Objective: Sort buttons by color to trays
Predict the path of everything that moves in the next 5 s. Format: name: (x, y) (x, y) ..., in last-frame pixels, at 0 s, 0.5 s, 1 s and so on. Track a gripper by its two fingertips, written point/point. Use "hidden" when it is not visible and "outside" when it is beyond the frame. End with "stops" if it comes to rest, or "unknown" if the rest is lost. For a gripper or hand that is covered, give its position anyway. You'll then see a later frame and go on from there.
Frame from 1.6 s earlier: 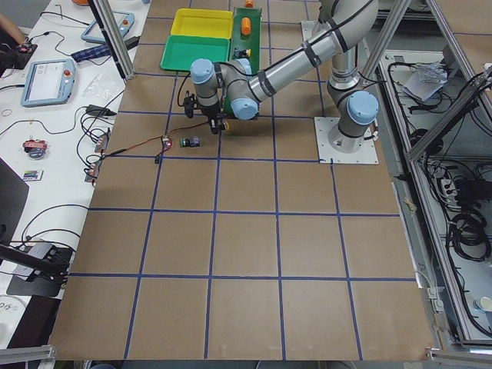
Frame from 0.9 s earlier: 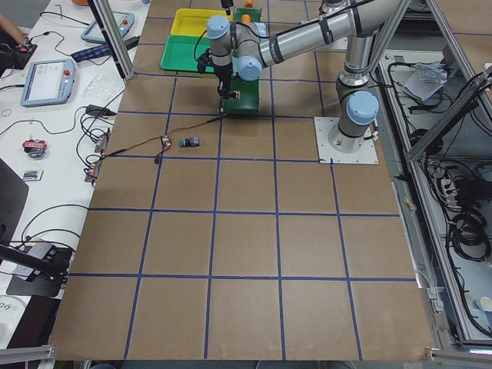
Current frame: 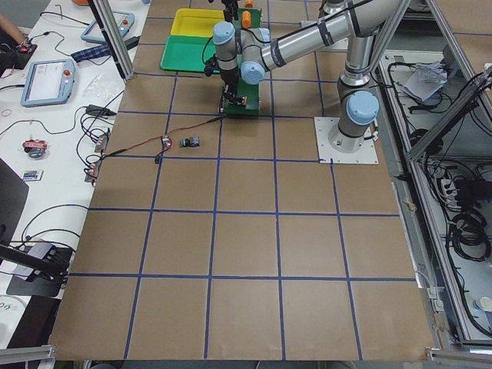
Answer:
orange cylinder: (246, 19) (246, 17) (247, 15) (247, 13) (247, 11) (247, 9) (247, 7) stops
yellow push button: hidden hidden (243, 41) (243, 39) (241, 35) (233, 30) (226, 29) (219, 29) (212, 29) stops
yellow push button: (238, 101) hidden hidden hidden hidden (239, 84) hidden hidden hidden hidden hidden
green push button: (190, 142) (190, 142) (190, 142) (190, 142) (190, 142) (190, 142) (194, 132) (200, 119) (206, 107) (217, 103) (229, 100)
robot's left gripper: (232, 102)/(235, 95) (224, 100)/(231, 86) (206, 121)/(209, 104) (196, 146)/(198, 129) (195, 150)/(197, 134) (196, 152)/(197, 135) (196, 150)/(197, 138) (198, 140)/(198, 132) (213, 113)/(213, 106) (231, 102)/(232, 95) (237, 104)/(238, 97)
robot's right gripper: (232, 30)/(237, 21) (235, 34)/(239, 25) (236, 36)/(240, 28) (236, 38)/(240, 29) (237, 39)/(240, 33) (231, 33)/(233, 30) (212, 20)/(213, 17) (212, 19)/(215, 11) (227, 22)/(230, 13) (233, 30)/(237, 22) (236, 30)/(239, 22)

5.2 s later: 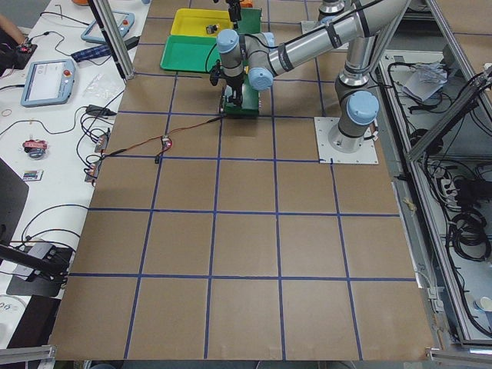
yellow push button: hidden hidden hidden (241, 61) (241, 58) (241, 55) (241, 53) (241, 51) (242, 48) (242, 46) (242, 44)
green push button: (234, 99) (235, 98) (236, 97) (237, 96) (237, 93) (237, 90) (237, 87) (238, 84) (238, 81) (238, 78) (238, 75)
robot's left gripper: (239, 105)/(240, 98) (241, 106)/(242, 99) (238, 103)/(240, 87) (227, 93)/(231, 78) (242, 73)/(245, 58) (250, 65)/(251, 49) (252, 67)/(252, 51) stops
robot's right gripper: (236, 29)/(240, 21) (237, 29)/(240, 22) (237, 28)/(239, 21) (237, 28)/(239, 21) (237, 28)/(239, 21) (238, 29)/(240, 21) (240, 31)/(242, 23) (241, 31)/(242, 26) (238, 27)/(239, 25) (212, 23)/(214, 21) (202, 37)/(205, 34)

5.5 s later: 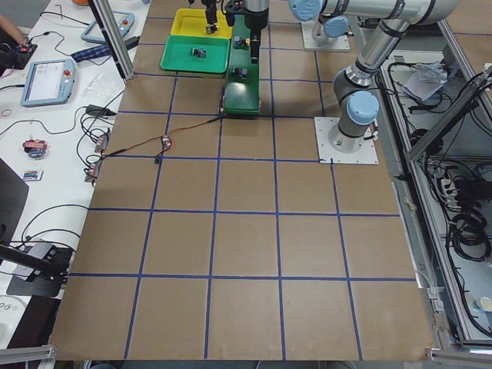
yellow push button: (242, 42) (242, 39) (242, 36) (242, 34) hidden hidden hidden hidden (213, 10) (205, 15) (194, 24)
green push button: (238, 72) (239, 70) (239, 67) (239, 64) (239, 62) (240, 59) (240, 57) (240, 55) (240, 52) (240, 50) (241, 48)
robot's right gripper: (212, 32)/(215, 24) (236, 25)/(238, 18) (238, 28)/(240, 21) (239, 29)/(241, 24) (240, 30)/(242, 26) (241, 31)/(243, 26) (241, 31)/(242, 25) (238, 24)/(239, 20) (218, 13)/(219, 9) (205, 14)/(206, 10) (214, 16)/(215, 8)

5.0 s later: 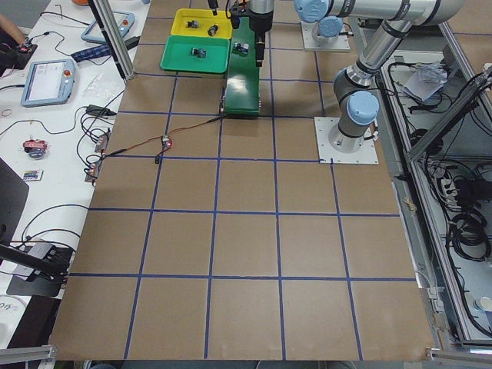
green push button: (241, 48) (241, 45) (241, 42) (241, 40) (241, 37) (241, 35) (241, 33) hidden hidden hidden hidden
robot's left gripper: (259, 67)/(259, 51) (258, 68)/(258, 52) (256, 68)/(256, 53) (255, 69)/(255, 53) (253, 69)/(253, 53) (251, 69)/(252, 54) (251, 70)/(251, 55) stops
robot's right gripper: (216, 16)/(217, 8) (238, 23)/(239, 15) (241, 25)/(242, 19) (241, 27)/(243, 21) (241, 28)/(243, 23) (242, 29)/(244, 25) (243, 30)/(245, 26) (243, 30)/(245, 26) (242, 31)/(244, 27) (238, 25)/(239, 23) (218, 19)/(219, 16)

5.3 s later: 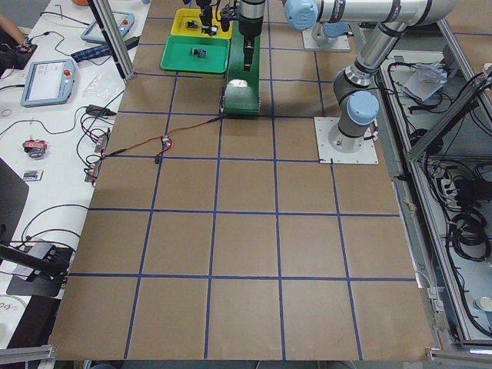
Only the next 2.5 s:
green push button: (208, 30) (205, 46) stops
robot's right gripper: (209, 32)/(211, 29) (203, 28)/(207, 21) (215, 6)/outside outside outside outside

